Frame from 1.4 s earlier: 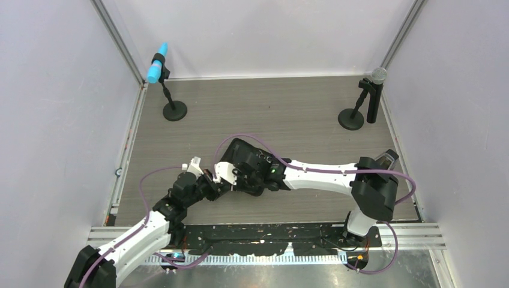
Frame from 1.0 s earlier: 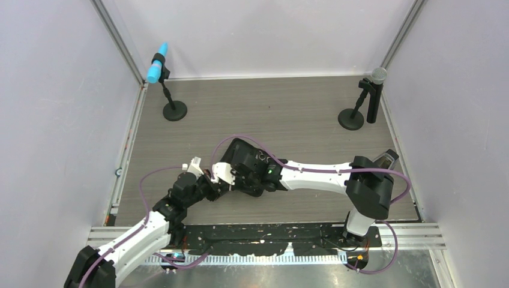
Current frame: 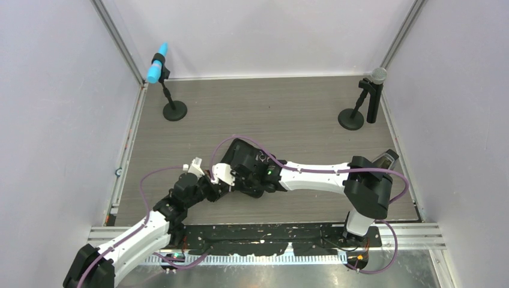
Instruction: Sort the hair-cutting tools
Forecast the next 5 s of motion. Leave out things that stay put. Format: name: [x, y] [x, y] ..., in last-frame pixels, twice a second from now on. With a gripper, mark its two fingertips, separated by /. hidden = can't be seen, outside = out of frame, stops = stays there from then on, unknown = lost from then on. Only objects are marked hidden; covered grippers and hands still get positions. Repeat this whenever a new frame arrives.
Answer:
robot's left gripper: [234, 185]/[235, 185] [234, 186]/[235, 185] [235, 185]/[235, 185] [235, 186]/[235, 185] [228, 191]/[234, 186] [213, 191]/[222, 182] [223, 185]/[224, 184] stops

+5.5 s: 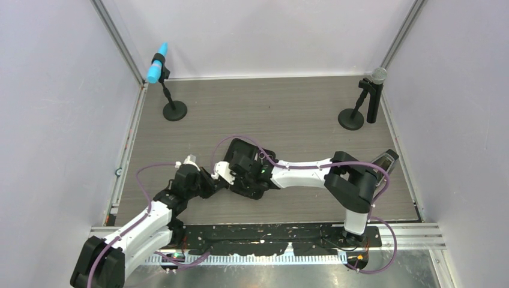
robot's left gripper: [224, 184]/[224, 184] [224, 185]/[224, 184] [220, 190]/[223, 187] [220, 190]/[224, 187] [217, 189]/[222, 186] [224, 181]/[232, 180] [235, 187]/[242, 190] [240, 193]/[244, 194] [242, 194]/[245, 195] [238, 190]/[243, 190] [234, 182]/[239, 182]
robot's right gripper: [240, 189]/[240, 189] [241, 190]/[241, 189] [241, 191]/[245, 185] [242, 190]/[242, 189] [246, 191]/[247, 191] [249, 181]/[255, 177] [269, 184]/[278, 183] [267, 187]/[273, 187] [264, 184]/[269, 184] [265, 187]/[265, 187] [263, 187]/[263, 187]

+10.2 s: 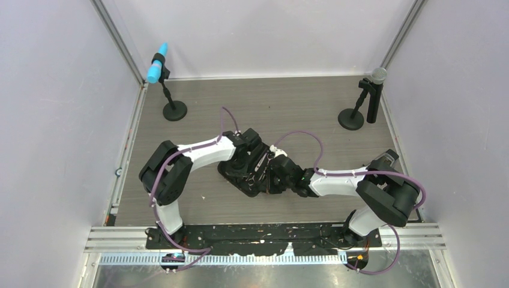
open black case with scissors and hair-cutting tools: [247, 165] [246, 168] [240, 173] stops
robot's left gripper: [237, 180]/[238, 181] [236, 185]/[237, 185] [235, 192]/[237, 193] [235, 203]/[236, 204] [238, 197]/[245, 198] [243, 194]/[246, 195] [240, 195]/[246, 196] [238, 194]/[246, 195] [244, 194]/[244, 195] [240, 195]/[242, 195] [239, 194]/[244, 195]

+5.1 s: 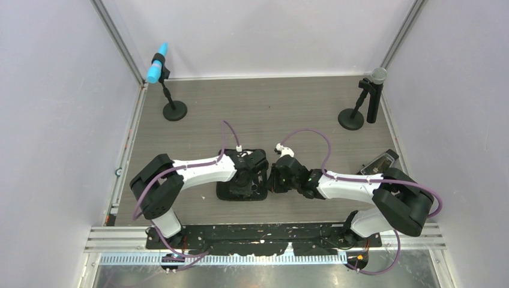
open black case with scissors and hair-cutting tools: [242, 175] [242, 175] [242, 175] [242, 175] [242, 175] [242, 175] [244, 173] [251, 170] stops
robot's left gripper: [239, 194]/[244, 195] [240, 195]/[245, 196] [242, 196]/[243, 196] [242, 197]/[243, 197] [238, 195]/[246, 194] [238, 195]/[245, 193] [241, 191]/[244, 190] [247, 184]/[250, 183] stops

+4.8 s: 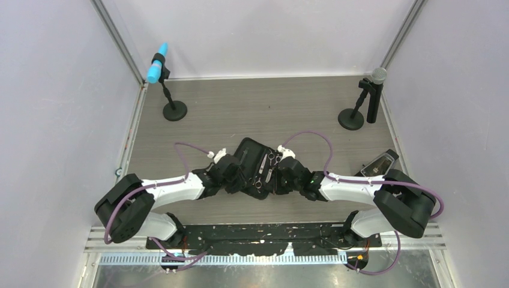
robot's left gripper: [244, 185]/[249, 183] [244, 184]/[248, 182] [243, 183]/[246, 180] [242, 182]/[245, 180] [242, 181]/[242, 180] [237, 182]/[237, 181] [233, 186]/[233, 186] stops
robot's right gripper: [267, 188]/[267, 188] [267, 188]/[267, 188] [267, 189]/[267, 189] [266, 189]/[267, 189] [266, 189]/[267, 189] [266, 189]/[266, 189] [269, 189]/[270, 189] [232, 190]/[236, 185] [234, 197]/[237, 193] [236, 194]/[237, 194] [237, 194]/[237, 193]

